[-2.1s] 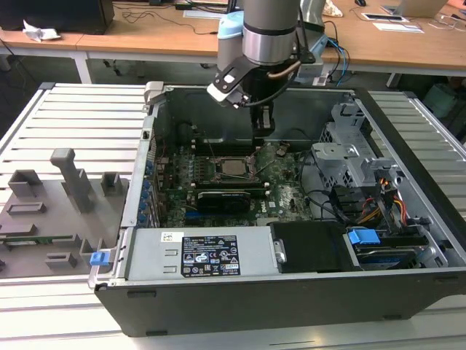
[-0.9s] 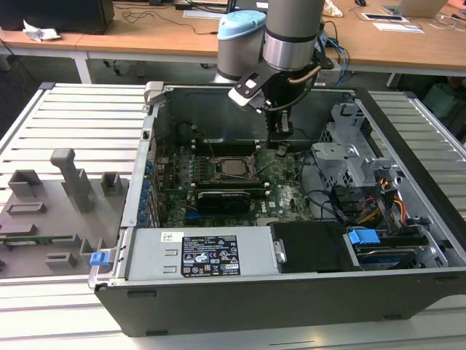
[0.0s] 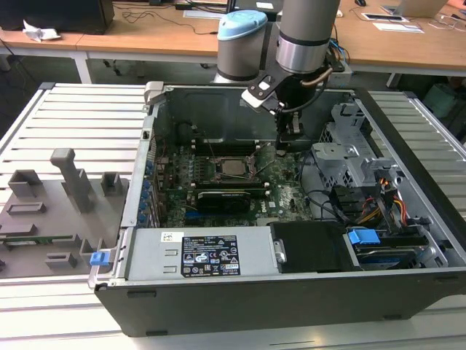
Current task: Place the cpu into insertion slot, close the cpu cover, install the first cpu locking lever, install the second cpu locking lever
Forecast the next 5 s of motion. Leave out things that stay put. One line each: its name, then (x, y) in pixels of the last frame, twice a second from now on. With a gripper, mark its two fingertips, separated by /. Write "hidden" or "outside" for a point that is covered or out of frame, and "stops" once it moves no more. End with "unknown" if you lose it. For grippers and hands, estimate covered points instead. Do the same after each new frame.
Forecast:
metal CPU cover: (264, 158) (264, 158) (263, 157) (261, 156) (258, 154) (253, 156) (248, 158) (242, 160) (237, 162) (236, 164) (235, 167)
gripper: (281, 149)/(281, 149) (282, 151)/(282, 151) (279, 153)/(279, 153) (276, 153)/(276, 153) (272, 153)/(272, 153) (266, 153)/(266, 153) (258, 154)/(257, 154) (250, 156)/(250, 156) (242, 159)/(242, 159) (234, 163)/(234, 163) (229, 165)/(229, 165)

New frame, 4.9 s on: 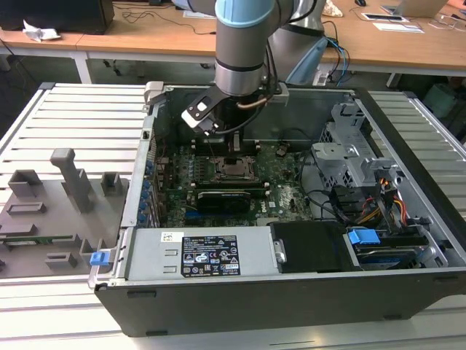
gripper: (230, 164)/(230, 164) (227, 168)/(227, 168) (227, 168)/(227, 167) (238, 165)/(238, 165) (238, 164)/(238, 164) (238, 162)/(238, 162) (239, 157)/(239, 157) (240, 149)/(240, 149) (240, 142)/(240, 142) stops

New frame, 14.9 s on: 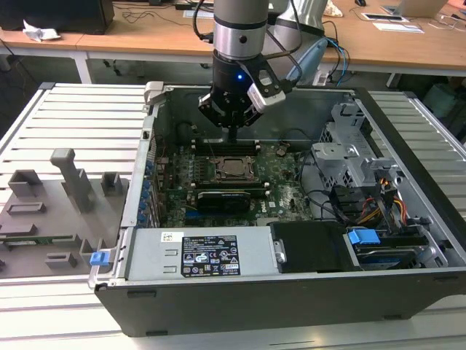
gripper: (232, 143)/(232, 143) (227, 140)/(227, 140) (223, 140)/(223, 140) (219, 140)/(218, 140) (214, 140)/(213, 140) (206, 141)/(206, 141) (201, 142)/(201, 142) stops

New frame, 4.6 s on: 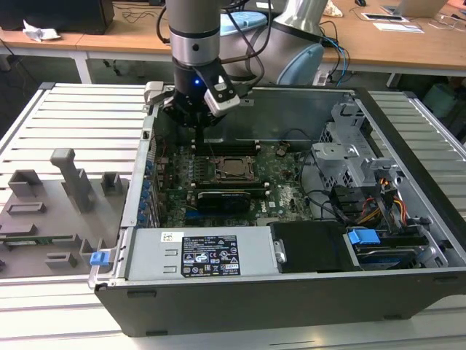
metal CPU locking lever: (210, 146) (211, 145) (217, 146) (226, 148) (228, 149) stops
gripper: (199, 141)/(199, 141) (202, 140)/(202, 140) (208, 140)/(208, 140) (219, 140)/(218, 140) (226, 141)/(226, 141) (226, 138)/(226, 138) (227, 141)/(227, 141) (230, 144)/(230, 144) (231, 145)/(231, 145) stops

